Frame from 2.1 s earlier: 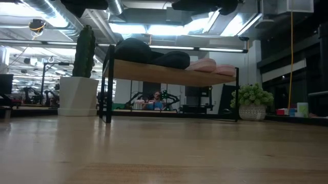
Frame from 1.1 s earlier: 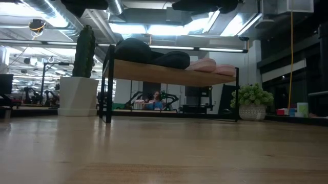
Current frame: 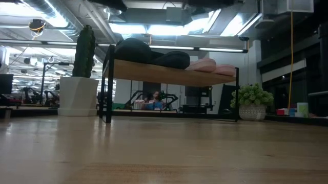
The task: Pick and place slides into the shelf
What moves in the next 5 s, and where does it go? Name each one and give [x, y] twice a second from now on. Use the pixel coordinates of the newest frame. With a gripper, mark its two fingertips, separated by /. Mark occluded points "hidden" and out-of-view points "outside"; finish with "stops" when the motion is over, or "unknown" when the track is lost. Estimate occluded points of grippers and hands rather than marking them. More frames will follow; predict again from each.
robot's left gripper: [126, 9]/[126, 9] [123, 18]/[123, 18] [123, 25]/[125, 25] [125, 38]/[127, 40] [121, 41]/[123, 44] [121, 44]/[122, 46] [123, 45]/[123, 45] [123, 45]/[123, 45] [122, 55]/[122, 55] [121, 51]/[122, 52] [120, 46]/[123, 49]
robot's right gripper: [187, 4]/[187, 4] [196, 20]/[196, 20] [197, 24]/[197, 24] [200, 32]/[200, 32] [201, 32]/[201, 32] [201, 33]/[201, 33] [202, 37]/[202, 37] [202, 37]/[202, 37] [202, 36]/[202, 37] stops

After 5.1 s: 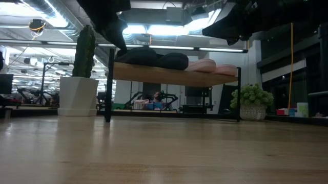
robot's left gripper: [121, 46]/[125, 49] [122, 22]/[125, 23] [117, 12]/[117, 12] [97, 5]/[97, 5] [89, 21]/[89, 21] [90, 29]/[90, 29] [91, 45]/[91, 45] stops
robot's right gripper: [203, 35]/[203, 35] [203, 35]/[203, 35] [203, 34]/[203, 34] [205, 21]/[205, 21] outside outside outside [269, 25]/[269, 25] [269, 33]/[268, 33] stops

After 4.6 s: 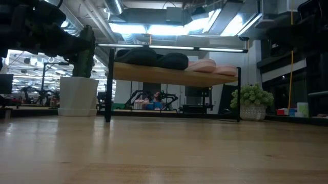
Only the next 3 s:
robot's right gripper: [269, 33]/[268, 34] [269, 32]/[268, 33] [264, 33]/[263, 34] [263, 45]/[262, 46] stops

